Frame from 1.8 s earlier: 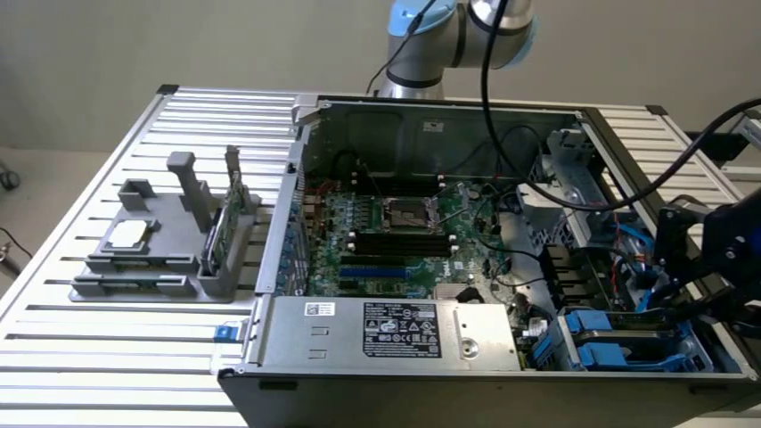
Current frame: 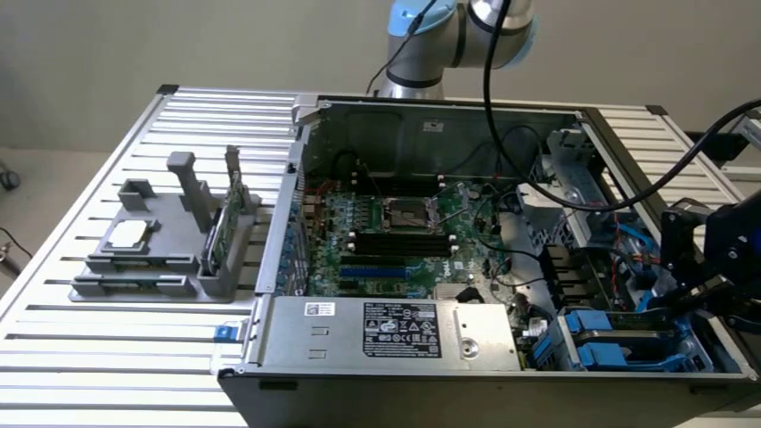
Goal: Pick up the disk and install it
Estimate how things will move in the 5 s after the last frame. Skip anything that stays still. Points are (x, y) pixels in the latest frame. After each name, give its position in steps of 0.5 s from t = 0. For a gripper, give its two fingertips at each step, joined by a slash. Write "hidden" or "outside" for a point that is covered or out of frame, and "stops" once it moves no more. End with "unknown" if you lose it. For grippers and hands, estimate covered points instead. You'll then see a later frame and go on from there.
black robot gripper: (650, 303)/(664, 314) (650, 303)/(664, 314) (650, 303)/(664, 314) (650, 302)/(663, 312) (646, 298)/(657, 309) (642, 296)/(653, 307) (639, 295)/(649, 307) (636, 295)/(647, 307) (634, 298)/(645, 309) stops

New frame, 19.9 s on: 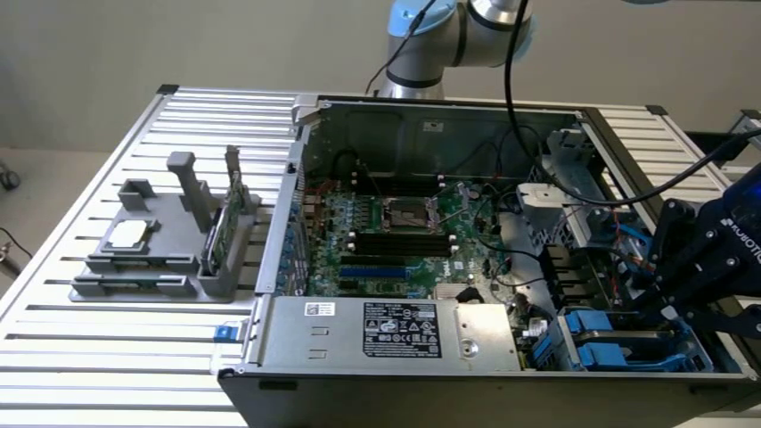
black robot gripper: (631, 303)/(641, 319) (631, 303)/(642, 320) (633, 300)/(645, 319) (636, 296)/(649, 315) (643, 289)/(656, 309) (650, 283)/(663, 302) (657, 276)/(670, 296) (656, 270)/(669, 290) (643, 265)/(658, 285) (634, 262)/(646, 284) (629, 260)/(640, 283)

